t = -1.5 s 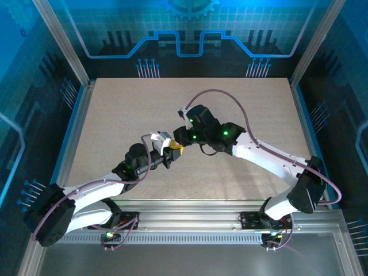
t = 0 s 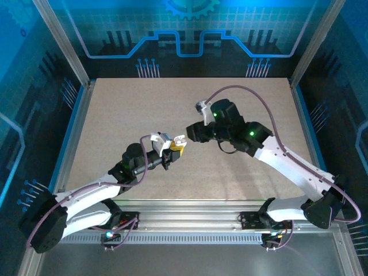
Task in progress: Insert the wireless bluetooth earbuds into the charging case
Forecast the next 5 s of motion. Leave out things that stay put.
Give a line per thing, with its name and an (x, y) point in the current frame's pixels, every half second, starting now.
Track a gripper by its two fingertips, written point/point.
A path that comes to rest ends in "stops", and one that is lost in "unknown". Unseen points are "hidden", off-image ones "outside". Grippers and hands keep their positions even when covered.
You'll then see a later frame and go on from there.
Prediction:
white charging case: (180, 141) (179, 143) (178, 144) (177, 145) (178, 144) (178, 144) (182, 143) (191, 139) (195, 137) (198, 135) (198, 135)
white earbud: (178, 141) (177, 143) (176, 144) (175, 145) (176, 144) (176, 144) (181, 143) (190, 139) (194, 137) stops
robot's left gripper: (180, 144)/(183, 147) (177, 147)/(180, 149) (176, 147)/(179, 150) (176, 148)/(178, 150) (176, 147)/(179, 149) (176, 147)/(179, 150) (180, 147)/(182, 150) (190, 142)/(193, 145) (196, 139)/(198, 141) (198, 137)/(200, 140) (198, 137)/(201, 140)
robot's right gripper: (188, 130)/(195, 127) (205, 133)/(212, 132) (210, 128)/(216, 127) (211, 126)/(216, 125) (213, 129)/(217, 128) (214, 129)/(217, 128) (216, 131)/(219, 131) (215, 123)/(217, 124) (207, 129)/(209, 129) (204, 128)/(207, 128) (202, 128)/(205, 127)

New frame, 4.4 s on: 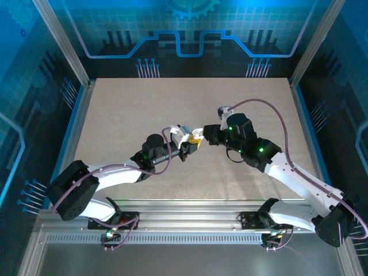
robot's right gripper: (205, 128)/(207, 128) (203, 127)/(205, 127) (202, 129)/(205, 129) (201, 130)/(204, 130) (200, 130)/(205, 130) (200, 130)/(206, 130) (200, 129)/(206, 129) (202, 128)/(207, 129) (215, 122)/(220, 121) (218, 134)/(222, 125) (214, 148)/(217, 132)

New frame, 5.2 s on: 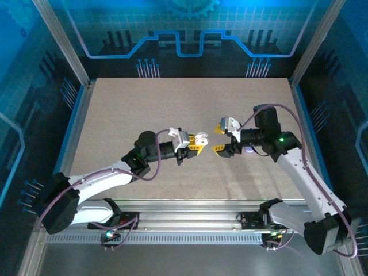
white charging case: (201, 139) (201, 139) (202, 141) (202, 142) (204, 144) (212, 147) (220, 151) (224, 150) (228, 148) stops
robot's left gripper: (202, 142)/(203, 146) (202, 142)/(203, 146) (202, 143)/(203, 147) (202, 143)/(203, 147) (202, 143)/(203, 147) (193, 136)/(199, 154) (155, 131)/(173, 142) (131, 131)/(151, 133) (120, 133)/(141, 132) (110, 132)/(130, 128) (114, 135)/(133, 133)
robot's right gripper: (212, 147)/(214, 132) (206, 149)/(206, 136) (210, 148)/(209, 138) (208, 146)/(207, 136) (204, 145)/(203, 140) (209, 143)/(209, 142) (221, 151)/(222, 149) (224, 148)/(225, 147) (227, 146)/(233, 144) (230, 132)/(243, 125) (236, 143)/(254, 139)

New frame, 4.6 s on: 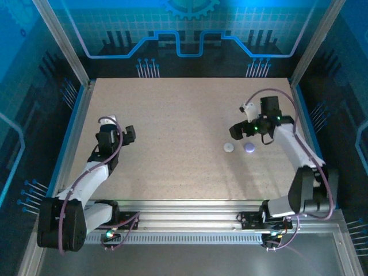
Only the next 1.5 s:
robot's left gripper: (107, 132)/(128, 128) (117, 136)/(136, 134) (115, 130)/(134, 127) (116, 130)/(135, 128)
robot's right gripper: (232, 131)/(248, 124) (237, 138)/(255, 134) (235, 131)/(253, 127) (235, 131)/(253, 127)

